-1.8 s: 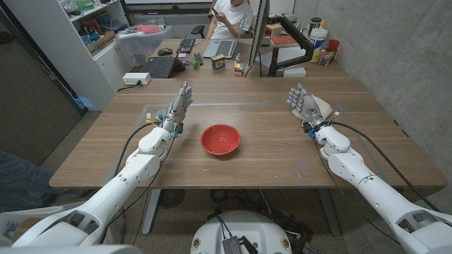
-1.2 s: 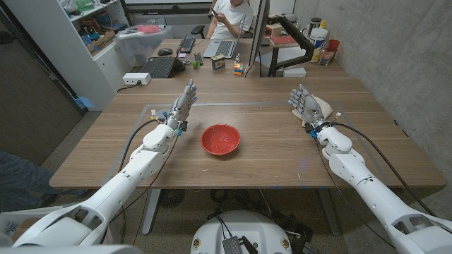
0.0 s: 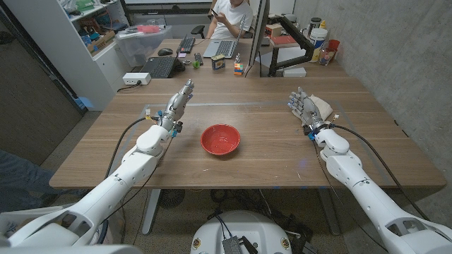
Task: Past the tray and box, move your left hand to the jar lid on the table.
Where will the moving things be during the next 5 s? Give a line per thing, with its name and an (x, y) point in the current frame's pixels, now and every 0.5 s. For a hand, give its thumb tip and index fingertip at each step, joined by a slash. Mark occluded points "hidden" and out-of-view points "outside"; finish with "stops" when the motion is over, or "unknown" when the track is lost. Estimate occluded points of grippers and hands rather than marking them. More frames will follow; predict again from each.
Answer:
left robot hand: (189, 80)/(193, 83) (189, 80)/(192, 83) (188, 81)/(191, 83) (186, 82)/(190, 84) (182, 84)/(186, 85) (178, 85)/(182, 85) (173, 85)/(178, 86) (168, 85)/(175, 86) (164, 85)/(171, 87) (161, 84)/(169, 86) (158, 84)/(166, 86)

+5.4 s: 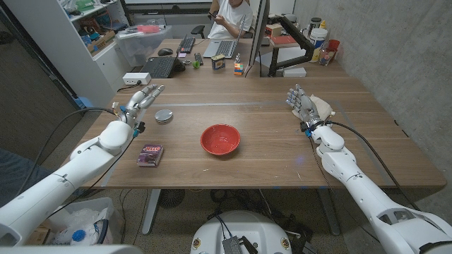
left robot hand: (156, 85)/(164, 87) (154, 86)/(163, 87) (152, 86)/(161, 87) (151, 87)/(160, 87) (150, 87)/(160, 88) (150, 87)/(160, 89) (150, 87)/(161, 90) (150, 88)/(162, 92) (150, 87)/(163, 92) (153, 88)/(165, 94) (158, 89)/(170, 96)

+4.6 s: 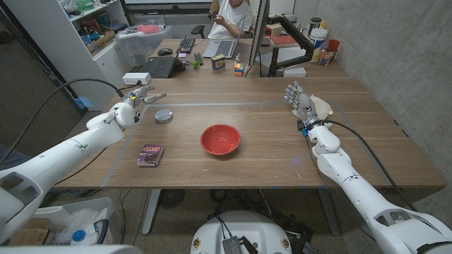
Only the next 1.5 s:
left robot hand: (154, 88)/(166, 95) (159, 89)/(171, 96) (162, 92)/(173, 98) (164, 95)/(175, 101)

